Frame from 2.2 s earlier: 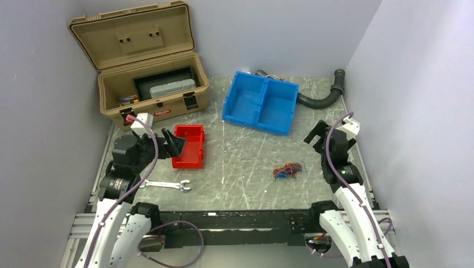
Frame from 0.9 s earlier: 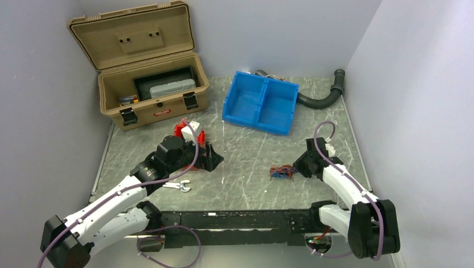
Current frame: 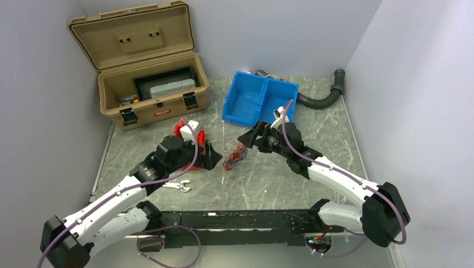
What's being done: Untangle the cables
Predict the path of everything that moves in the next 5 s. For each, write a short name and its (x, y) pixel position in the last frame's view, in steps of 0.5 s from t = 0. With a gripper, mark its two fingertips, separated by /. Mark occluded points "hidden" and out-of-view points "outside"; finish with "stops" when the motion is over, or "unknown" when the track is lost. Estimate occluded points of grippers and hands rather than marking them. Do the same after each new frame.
tangled cable bundle: (235, 157) (234, 157) (234, 158) (235, 157) (241, 155) (245, 155) (254, 154) (266, 156) (271, 157) (277, 155) (284, 151)
thin orange cable: (234, 158) (234, 157) (233, 157) (234, 156) (239, 154) (243, 154) (240, 151) (237, 151) (238, 153) (235, 143) (220, 134)
thin blue cable: (236, 157) (235, 159) (234, 161) (235, 160) (241, 156) (245, 156) (255, 154) (266, 157) (270, 160) (278, 158) (286, 155)
robot's left gripper: (204, 149)/(221, 156) (214, 146)/(230, 153) (226, 150)/(237, 155) (235, 158)/(235, 158) (241, 152)/(241, 152) (245, 152)/(245, 152) (228, 143)/(228, 143) (215, 147)/(215, 147) (221, 150)/(221, 150) (219, 144)/(219, 144) (177, 122)/(177, 122)
robot's right gripper: (239, 138)/(253, 142) (254, 145)/(271, 150) (257, 147)/(274, 151) (253, 158)/(267, 160) (246, 161)/(256, 160) (247, 160)/(252, 160) (276, 157)/(276, 158) (298, 154)/(306, 160) (276, 156)/(292, 162) (276, 160)/(276, 160) (314, 157)/(314, 157)

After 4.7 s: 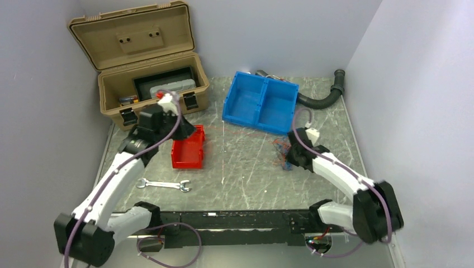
tangled cable bundle: (284, 153) (285, 150) (286, 148) (276, 148) (270, 150) (268, 149) (266, 148) (267, 147) (263, 149) (255, 148) (254, 148)
thin orange cable: (231, 133) (209, 134) (188, 135) (187, 147) (189, 151) stops
thin blue cable: (286, 156) (286, 153) (287, 150) (277, 149) (271, 151) (269, 149) (267, 149) (267, 147) (264, 149) (256, 149) (255, 148)
robot's left gripper: (196, 129)/(196, 129) (178, 122)/(178, 122) (179, 120)/(179, 120) (187, 138)/(187, 138) (193, 139)/(194, 139) (186, 134)/(199, 134) (174, 135)/(187, 133) (186, 139)/(187, 139) (195, 143)/(204, 143) (218, 142)/(231, 145) (241, 145)/(249, 147)
robot's right gripper: (291, 158)/(291, 158) (307, 156)/(308, 156) (292, 151)/(292, 151) (283, 151)/(283, 151) (274, 154)/(275, 154) (274, 151)/(275, 151) (272, 152)/(272, 152) (272, 150)/(272, 150) (270, 151)/(270, 152) (260, 152)/(260, 152) (257, 151)/(257, 151)

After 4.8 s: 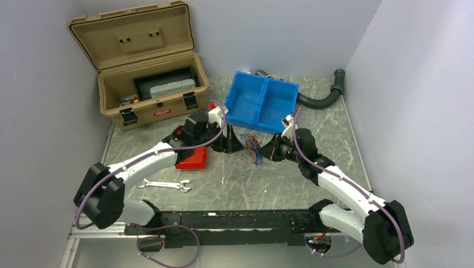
tangled cable bundle: (252, 148) (258, 147) (264, 147) (276, 151) (268, 153) (260, 150) (267, 146) (262, 149) (253, 155) (247, 160) (247, 160)
thin blue cable: (253, 149) (259, 147) (266, 145) (280, 152) (273, 156) (264, 153) (271, 151) (267, 153) (258, 159) (252, 162) (252, 162)
robot's left gripper: (233, 145)/(244, 148) (247, 146)/(247, 146) (221, 138)/(221, 138) (209, 138)/(209, 138) (225, 140)/(225, 140) (233, 137)/(233, 137) (216, 120)/(216, 120) (192, 117)/(192, 117) (214, 129)/(224, 133) (220, 133)/(233, 139) (235, 148)/(247, 155)
robot's right gripper: (258, 151)/(258, 151) (258, 151)/(259, 151) (278, 150)/(278, 150) (309, 158)/(311, 159) (292, 145)/(309, 154) (259, 153)/(276, 155) (283, 155)/(283, 155) (323, 157)/(323, 157) (295, 138)/(310, 145) (262, 148)/(277, 149) (255, 154)/(268, 155)

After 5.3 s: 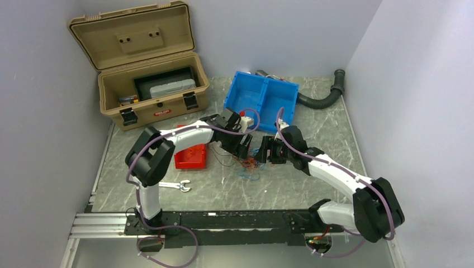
tangled cable bundle: (247, 161) (249, 159) (270, 147) (270, 146) (270, 141) (264, 146) (258, 152) (255, 156) (256, 157) (258, 158) (263, 153)
thin blue cable: (252, 163) (253, 161) (276, 147) (281, 146) (281, 141) (273, 145) (264, 153) (258, 158) (258, 160) (259, 161) (273, 156)
robot's left gripper: (235, 153)/(246, 159) (241, 158)/(241, 158) (223, 143)/(223, 143) (217, 143)/(217, 143) (205, 133)/(205, 133) (211, 132)/(211, 132) (226, 138)/(226, 138) (224, 134)/(237, 141) (245, 154)/(257, 160) (248, 161)/(256, 164) (236, 157)/(236, 157)
robot's right gripper: (255, 158)/(267, 158) (258, 162)/(260, 163) (300, 150)/(300, 151) (309, 152)/(309, 152) (323, 144)/(324, 144) (312, 141)/(324, 150) (272, 149)/(290, 151) (270, 149)/(286, 150) (266, 155)/(277, 156) (265, 163)/(266, 163) (300, 153)/(301, 153)

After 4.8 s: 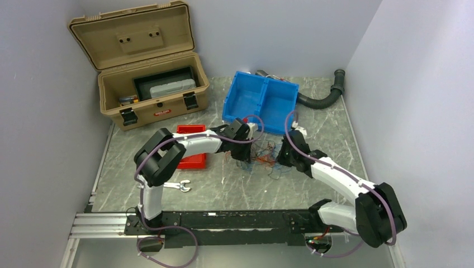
tangled cable bundle: (261, 157) (265, 149) (260, 147) (257, 154) (248, 159) (248, 160) (248, 160) (244, 160) (233, 154) (236, 153) (237, 158)
thin blue cable: (261, 160) (286, 152) (284, 151) (275, 158) (254, 163) (254, 163) (254, 163) (249, 160) (234, 152) (234, 149) (235, 153)
robot's left gripper: (249, 162)/(249, 162) (218, 146)/(218, 146) (205, 139)/(205, 139) (223, 143)/(225, 143) (219, 141)/(230, 144) (228, 158)/(237, 165) (231, 166)/(231, 166) (237, 143)/(237, 143) (243, 129)/(243, 129) (244, 126)/(244, 126) (246, 135)/(246, 135)
robot's right gripper: (278, 158)/(279, 158) (321, 153)/(321, 153) (342, 156)/(343, 157) (306, 139)/(321, 148) (263, 147)/(278, 146) (257, 149)/(273, 148) (262, 147)/(277, 146) (245, 147)/(258, 145) (237, 152)/(249, 152) (251, 146)/(266, 145) (248, 146)/(261, 138)

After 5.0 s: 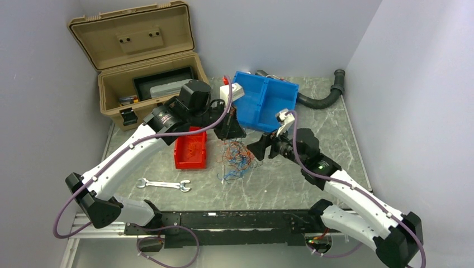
tangled cable bundle: (237, 158) (243, 156) (249, 155) (260, 159) (271, 164) (286, 174) stops
thin blue cable: (236, 153) (229, 144) (224, 137) (216, 136) (204, 135) (182, 137) (194, 122) (209, 96) (225, 70) (230, 73) (235, 77)
robot's left gripper: (246, 135)/(246, 135) (235, 126)/(235, 126) (206, 127)/(206, 127) (191, 122)/(191, 122) (155, 117)/(155, 117) (175, 114)/(175, 114) (197, 104)/(197, 104) (216, 81)/(216, 81) (227, 54)/(227, 54) (239, 48)/(239, 48) (244, 68)/(244, 68)
robot's right gripper: (247, 146)/(261, 138) (256, 151)/(258, 151) (289, 150)/(289, 150) (333, 156)/(333, 156) (337, 157)/(337, 157) (308, 148)/(316, 152) (280, 140)/(300, 143) (278, 137)/(298, 139) (280, 137)/(301, 139) (283, 135)/(304, 138) (286, 136)/(307, 139)

